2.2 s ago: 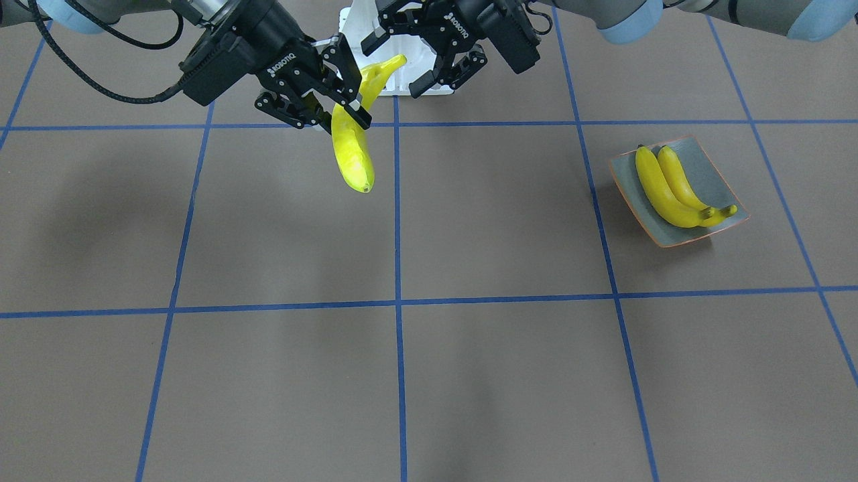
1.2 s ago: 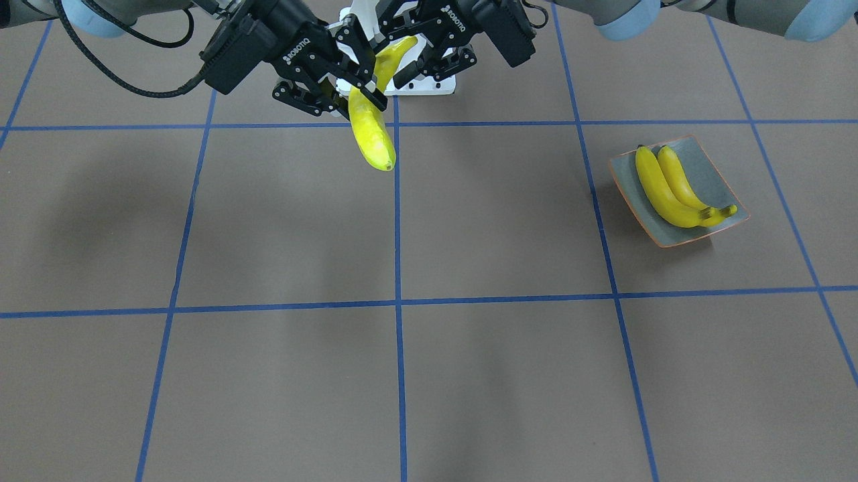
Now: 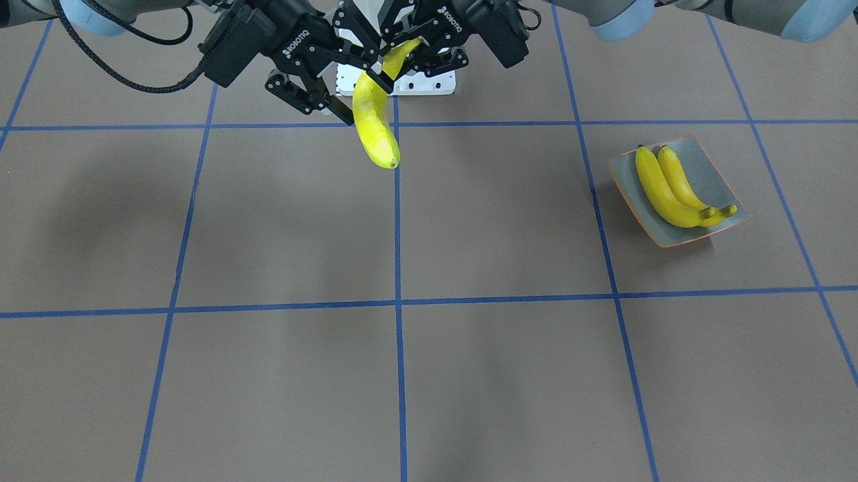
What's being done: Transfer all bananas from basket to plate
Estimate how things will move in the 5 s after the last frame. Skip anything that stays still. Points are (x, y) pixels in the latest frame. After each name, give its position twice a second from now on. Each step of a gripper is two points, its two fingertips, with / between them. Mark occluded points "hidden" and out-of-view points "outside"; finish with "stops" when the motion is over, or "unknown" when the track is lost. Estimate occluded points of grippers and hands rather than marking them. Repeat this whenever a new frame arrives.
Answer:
long yellow banana: (375, 106) (418, 125) (520, 157) (628, 189) (649, 200) stops
robot's left gripper: (386, 79)/(368, 63) (421, 97)/(404, 84) (522, 138)/(508, 134) (611, 155)/(599, 157) (641, 165)/(629, 169) (668, 163)/(641, 168) (700, 137)/(667, 134) (701, 133)/(669, 128) stops
robot's right gripper: (394, 92)/(359, 120) (364, 99)/(315, 137) (248, 180)/(198, 203) (93, 215)/(36, 234) outside outside outside outside outside outside outside

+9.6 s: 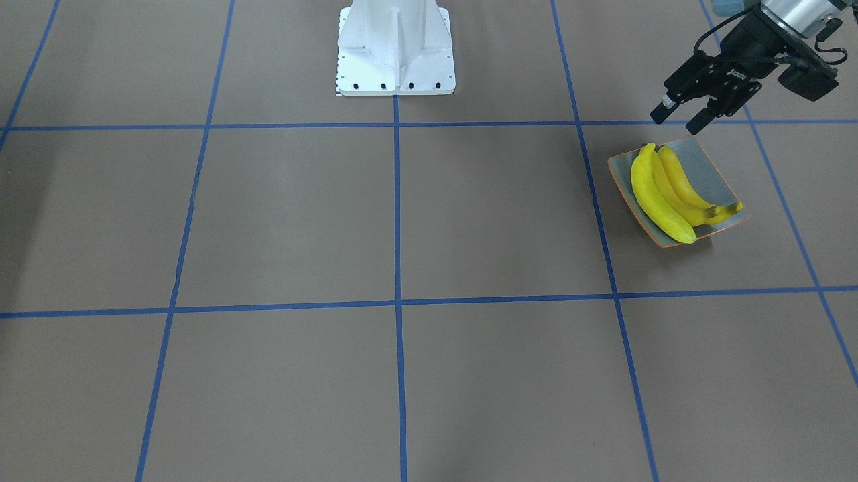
curved yellow banana: hidden hidden (126, 280) (326, 221) (392, 155) (452, 93) (453, 89) (454, 84) (473, 86) (532, 104) (583, 122)
robot's left gripper: (689, 132)/(655, 122) (685, 132)/(652, 121) (675, 133)/(641, 117) (637, 130)/(601, 107) (575, 121)/(537, 88) (516, 106)/(477, 67) (483, 97)/(444, 57) (464, 90)/(445, 72) (465, 91)/(448, 74) (517, 113)/(501, 99) (616, 134)/(600, 122)
robot's right gripper: outside outside (79, 342)/(58, 337) (289, 260)/(270, 259) (393, 176)/(374, 180) (441, 123)/(422, 131) (449, 110)/(429, 119) (450, 103)/(429, 114) (453, 76)/(413, 102) (378, 119)/(327, 144) (234, 193)/(180, 208)

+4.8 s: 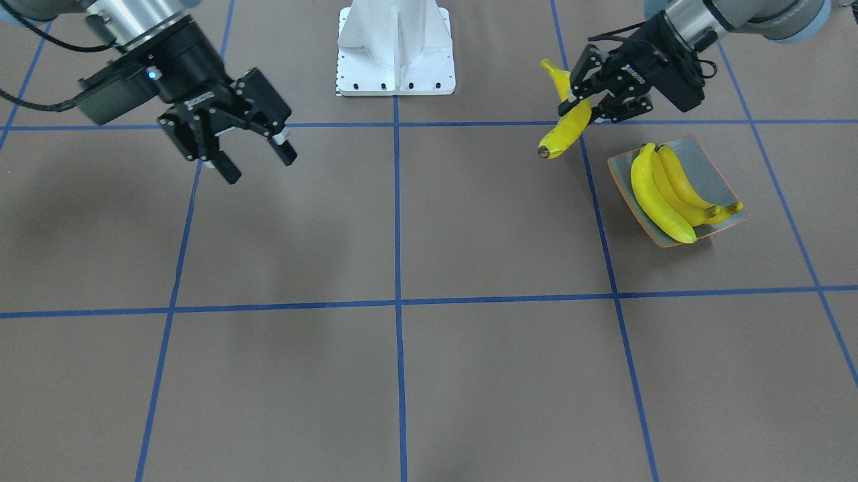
curved yellow banana: (568, 115) (605, 132) (642, 150) (679, 167) (681, 177) stops
robot's left gripper: (579, 127)/(563, 115) (655, 141)/(638, 129) (683, 165)/(667, 153) (693, 178)/(677, 166) (702, 185)/(669, 160) (751, 190)/(707, 162) (857, 184)/(804, 163) outside outside outside outside
robot's right gripper: (289, 166)/(237, 184) (151, 216)/(92, 230) outside outside outside outside outside outside outside outside outside

